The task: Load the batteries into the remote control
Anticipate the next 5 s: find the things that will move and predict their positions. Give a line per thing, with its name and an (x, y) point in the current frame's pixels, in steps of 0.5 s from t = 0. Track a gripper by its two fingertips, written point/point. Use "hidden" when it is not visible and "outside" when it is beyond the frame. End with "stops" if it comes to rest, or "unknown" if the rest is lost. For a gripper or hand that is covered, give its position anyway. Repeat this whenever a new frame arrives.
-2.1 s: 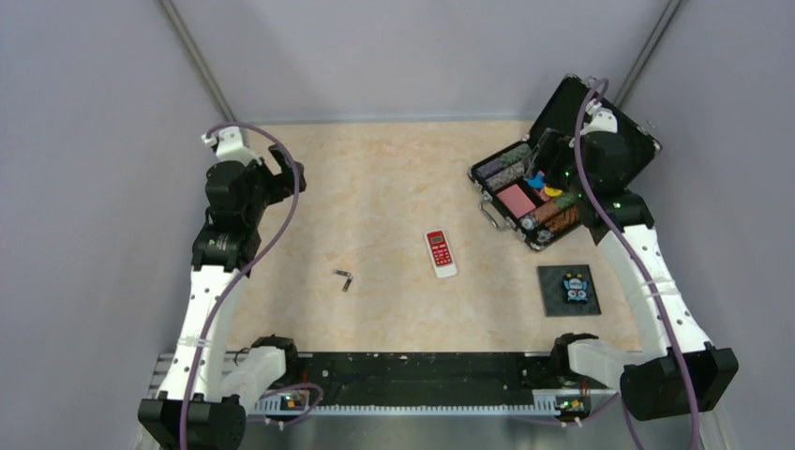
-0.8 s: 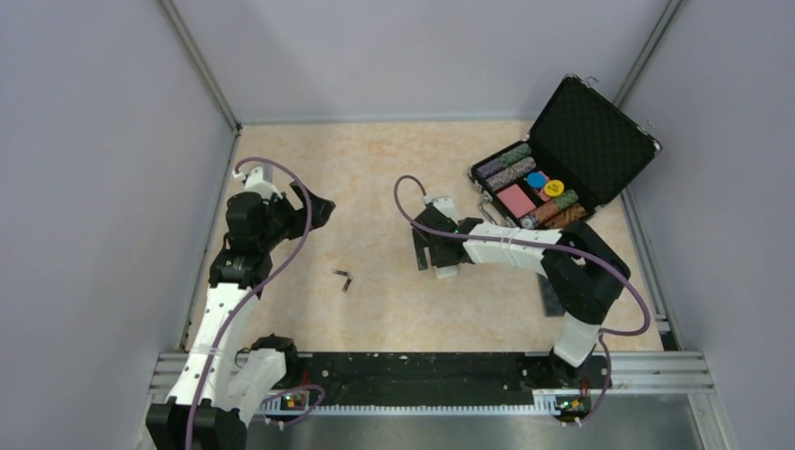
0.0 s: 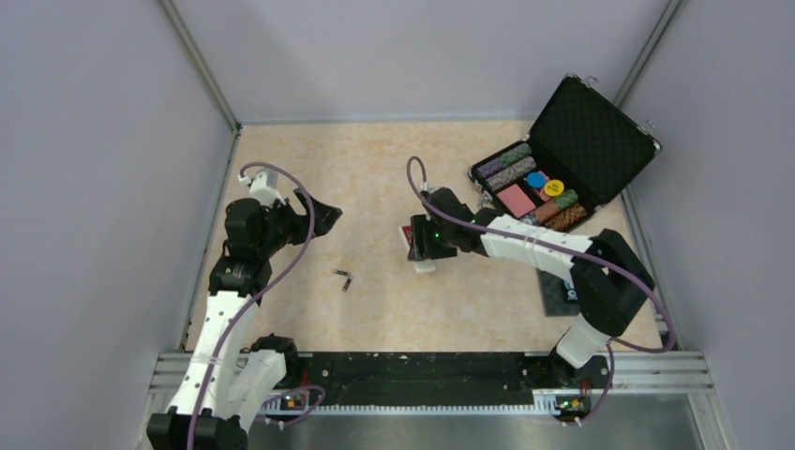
white remote control with red face: (417, 247) (373, 198) (357, 182) (352, 185) (347, 192) (338, 197) (334, 202) (341, 202) (347, 191) (349, 180) (354, 183)
robot's left gripper: (314, 219)/(339, 210) (321, 185)/(335, 182) (338, 169)/(337, 168) (351, 174)/(351, 171) (350, 178)/(351, 171) (332, 187)/(337, 172) (329, 203)/(334, 183) (329, 211)/(333, 190) (317, 194)/(330, 182) (337, 172)/(342, 169) (343, 170)/(343, 169)
robot's right gripper: (412, 256)/(429, 254) (368, 207)/(375, 211) (362, 190)/(361, 196) (350, 203)/(352, 208) (348, 206)/(355, 212) (338, 213)/(363, 204) (341, 217)/(363, 206) (342, 222)/(347, 219) (367, 189)/(370, 189) (359, 198)/(360, 199) (360, 202)/(361, 203)

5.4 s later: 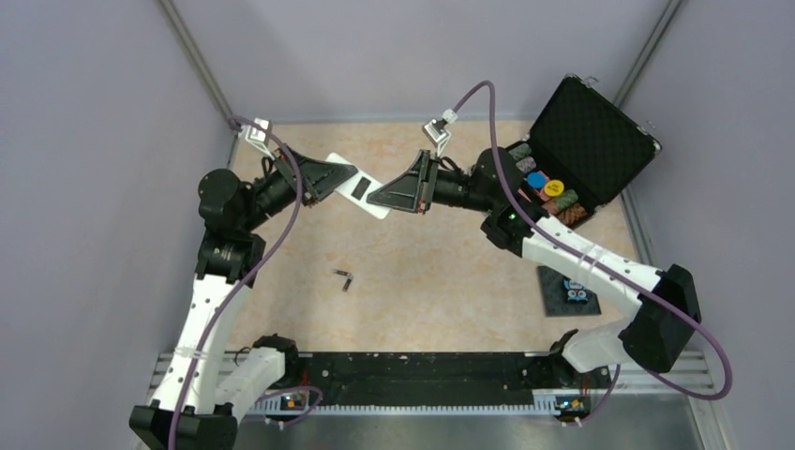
white remote control with red face: (358, 185) (354, 181) (351, 178) (348, 174) (348, 176) (353, 181) (340, 186) (319, 202) (302, 217) (285, 231) hidden
small white battery cover: (378, 204) (375, 198) (372, 192) (370, 186) (372, 188) (381, 199) (381, 209) (389, 227) hidden hidden hidden
robot's left gripper: (352, 168)/(352, 165) (346, 159)/(347, 156) (342, 152)/(343, 149) (338, 158)/(339, 155) (340, 164)/(341, 160) (349, 172)/(351, 168) (337, 166)/(340, 163) (316, 191)/(322, 188) (324, 199)/(329, 197) (279, 218)/(285, 214) (254, 236)/(259, 231)
robot's right gripper: (368, 200)/(369, 200) (378, 206)/(380, 209) (371, 201)/(374, 208) (364, 181)/(365, 188) (366, 186)/(366, 189) (376, 199)/(376, 202) (372, 196)/(373, 199) (393, 226)/(395, 228) (421, 242)/(442, 248) (368, 260)/(390, 259) (345, 269)/(362, 269)

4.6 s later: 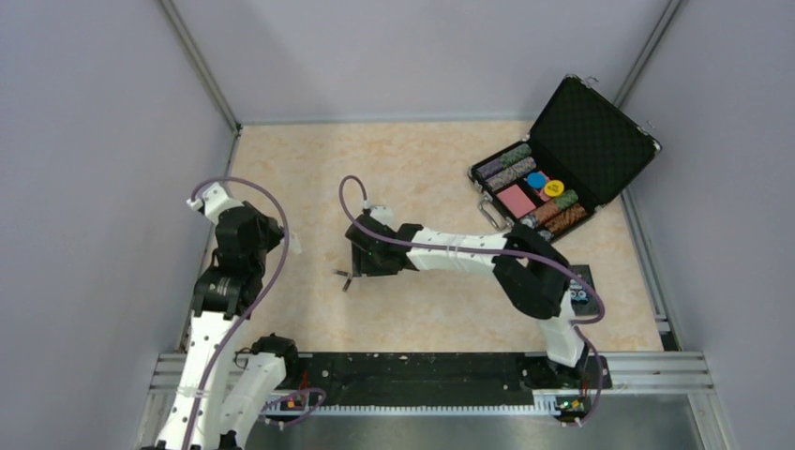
white remote control with red face: (281, 235) hidden hidden hidden (303, 231) (342, 203) (342, 176) (337, 179) (338, 185) stops
small dark battery: (347, 285) hidden hidden hidden hidden (433, 201) (400, 155) (380, 163) hidden hidden hidden
robot's left gripper: (266, 224)/(272, 220) (251, 239)/(256, 234) (239, 246)/(244, 240) (231, 250)/(237, 244) (305, 224)/(310, 221) (342, 181)/(346, 183) (334, 166)/(334, 163) (330, 171)/(326, 167) (331, 176)/(327, 172) stops
robot's right gripper: (357, 271)/(377, 270) (342, 277)/(359, 276) (346, 284)/(357, 283) (355, 281)/(356, 281) (419, 260)/(420, 261) (446, 192)/(447, 192) (405, 153)/(406, 153) (369, 162)/(370, 162) (358, 169)/(359, 169) (358, 177)/(359, 177) (354, 178)/(358, 178)

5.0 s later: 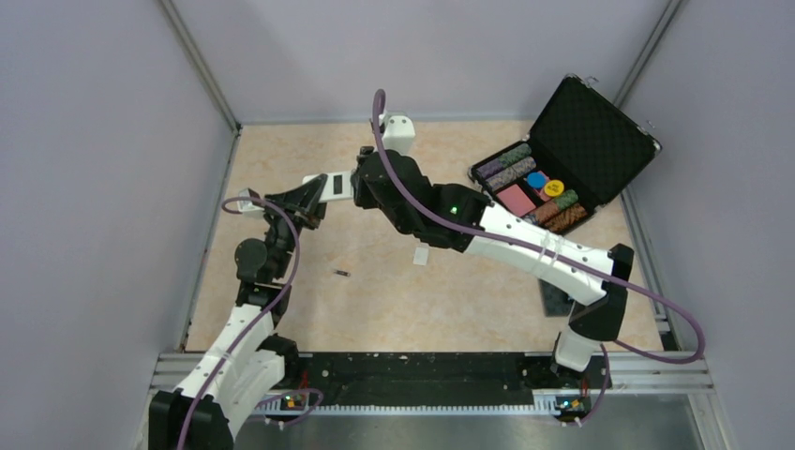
white remote control with red face: (335, 186) (335, 189) (335, 192) (336, 194) (336, 195) stops
robot's left gripper: (328, 177)/(324, 174) (328, 181)/(324, 178) (327, 182)/(324, 179) (328, 185)/(324, 181) (328, 186)/(324, 182) stops
robot's right gripper: (353, 177)/(358, 177) (353, 178)/(362, 177) (353, 179)/(362, 178) (363, 175)/(393, 181) (350, 174)/(373, 189) (354, 177)/(380, 184) (333, 170)/(356, 163) (337, 191)/(352, 183) (343, 198)/(357, 189) (349, 195)/(352, 193) (359, 174)/(362, 173)

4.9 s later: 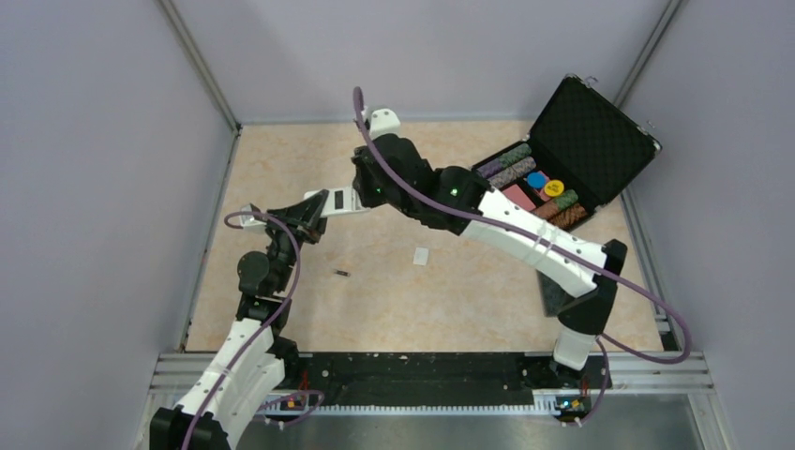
small dark battery: hidden (360, 181) hidden hidden hidden hidden (354, 194) stops
robot's right gripper: (356, 182)/(359, 181) (359, 160)/(362, 160) (353, 168)/(355, 168) (352, 174)/(355, 174) (350, 177)/(355, 177) (349, 175)/(361, 175) (338, 171)/(371, 174) (351, 177)/(378, 188) (349, 178)/(364, 186) stops

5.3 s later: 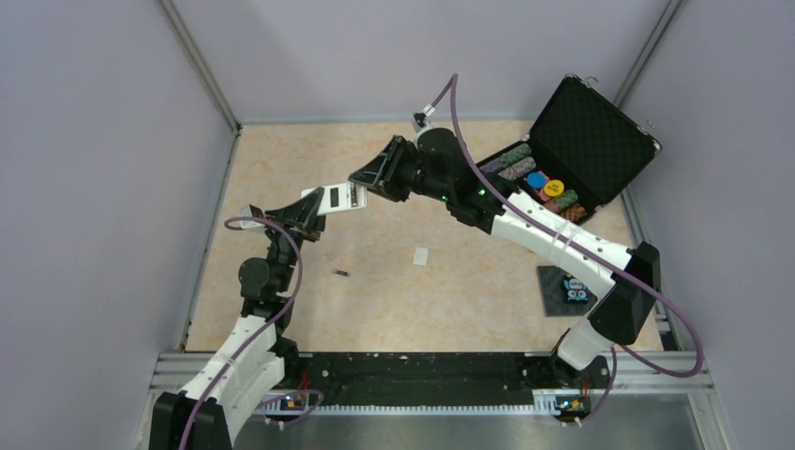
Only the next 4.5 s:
robot's right gripper: (351, 178)/(357, 182) (350, 178)/(356, 181) (351, 179)/(358, 182) (351, 181)/(358, 182) (353, 184)/(360, 184) (354, 190)/(363, 187) (347, 196)/(370, 195) (342, 184)/(356, 189) stops

